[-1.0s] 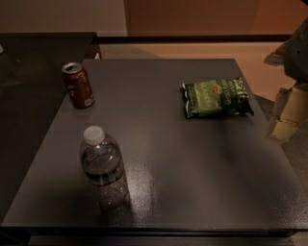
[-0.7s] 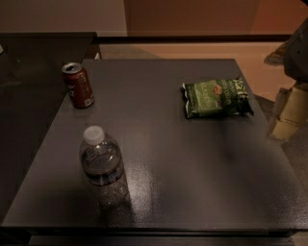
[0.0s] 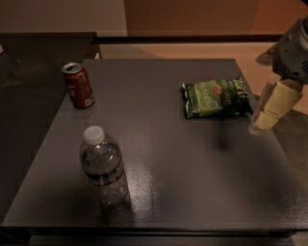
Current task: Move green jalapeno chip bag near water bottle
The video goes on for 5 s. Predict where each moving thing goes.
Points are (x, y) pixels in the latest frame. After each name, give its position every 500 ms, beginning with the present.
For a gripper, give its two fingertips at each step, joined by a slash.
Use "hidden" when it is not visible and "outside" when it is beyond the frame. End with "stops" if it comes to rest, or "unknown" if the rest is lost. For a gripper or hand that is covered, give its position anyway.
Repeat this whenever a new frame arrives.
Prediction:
green jalapeno chip bag: (217, 98) (217, 98) (217, 98) (217, 98) (217, 98) (216, 98) (213, 100) (212, 99) (214, 94) (213, 92) (207, 98)
robot gripper: (255, 131)/(257, 60) (243, 122)/(256, 59) (236, 114)/(256, 56) (232, 115)/(251, 61) (228, 115)/(245, 66) (224, 115)/(239, 72) (220, 113)/(230, 79) (218, 108)/(225, 84) (218, 99)/(224, 85) (217, 97)/(223, 82) (213, 103)/(218, 85)

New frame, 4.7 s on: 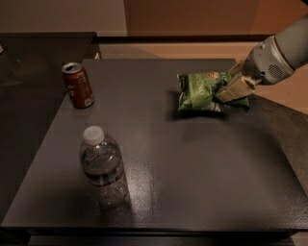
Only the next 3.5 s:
green jalapeno chip bag: (213, 92) (205, 101) (195, 115) (186, 132) (180, 146) (176, 157) (174, 164) (172, 168)
robot gripper: (217, 97)/(222, 81) (211, 106)/(215, 86) (204, 120)/(206, 95) (196, 136)/(196, 107) (191, 149)/(189, 120) (187, 160)/(183, 130) (185, 165)/(178, 135) (183, 169)/(175, 138)

